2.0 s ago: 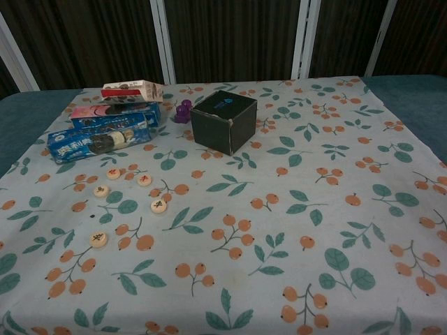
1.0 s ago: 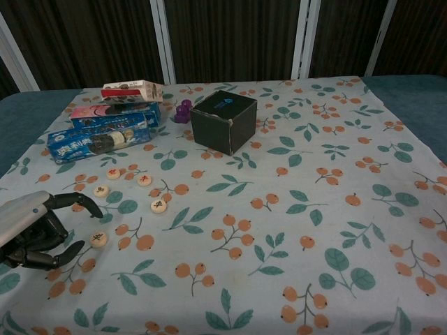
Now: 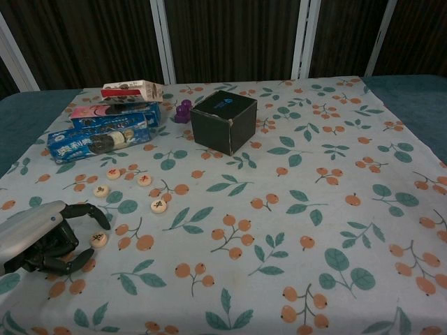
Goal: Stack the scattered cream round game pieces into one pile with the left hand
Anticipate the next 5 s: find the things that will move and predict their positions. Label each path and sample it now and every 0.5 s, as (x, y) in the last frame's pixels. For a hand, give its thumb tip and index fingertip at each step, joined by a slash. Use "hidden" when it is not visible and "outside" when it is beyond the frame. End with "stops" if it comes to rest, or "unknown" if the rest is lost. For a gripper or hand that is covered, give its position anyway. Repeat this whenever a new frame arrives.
cream round game piece with black character: (98, 240) (98, 240) (100, 235) (112, 204) (154, 196) (155, 202) stops
five-fingered robot hand: (93, 250)/(109, 228) (96, 249)/(109, 234) (97, 243)/(109, 229) (110, 214)/(120, 199) (153, 204)/(161, 191) (154, 211)/(162, 198) (156, 211)/(167, 192) (127, 186)/(138, 167) (110, 193)/(119, 176) (103, 197)/(112, 183) (101, 198)/(109, 187)

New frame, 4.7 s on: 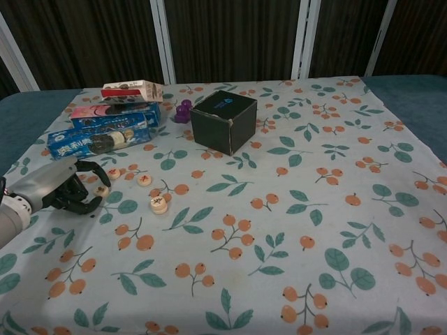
cream round game piece with black character: (101, 191) (101, 192) (125, 180) (145, 185) (152, 195) (153, 197) stops
five-fingered robot hand: (101, 198)/(110, 186) (102, 198)/(109, 188) (125, 187)/(134, 176) (146, 193)/(154, 181) (153, 202)/(160, 191) (154, 204)/(161, 193) (155, 204)/(163, 192) (151, 193)/(161, 178) (140, 162)/(150, 147) (145, 176)/(153, 161) (142, 186)/(150, 171)

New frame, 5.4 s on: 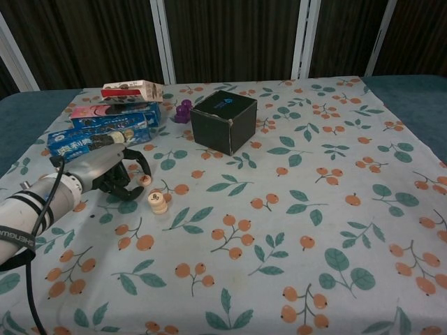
cream round game piece with red character: (144, 180) (143, 180) (145, 172) (153, 175) (155, 190) (155, 194) stops
five-fingered robot hand: (142, 187)/(149, 176) (143, 187)/(148, 176) (145, 179)/(152, 168) (152, 182)/(160, 170) (154, 198)/(162, 186) (154, 201)/(162, 189) (142, 182)/(151, 169) (126, 161)/(134, 146) (115, 177)/(121, 163) (112, 180)/(118, 169) (115, 180)/(119, 171)

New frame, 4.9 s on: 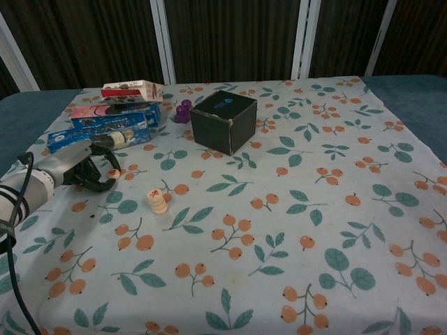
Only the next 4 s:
cream round game piece with red character: (113, 174) (113, 174) (129, 156) (132, 173) (149, 183) (152, 186) (152, 191) stops
five-fingered robot hand: (115, 180)/(119, 171) (115, 180)/(119, 171) (130, 163)/(138, 152) (133, 181)/(141, 169) (150, 190)/(158, 179) (152, 194)/(160, 182) (152, 198)/(160, 186) (151, 193)/(161, 179) (41, 195)/(65, 168)

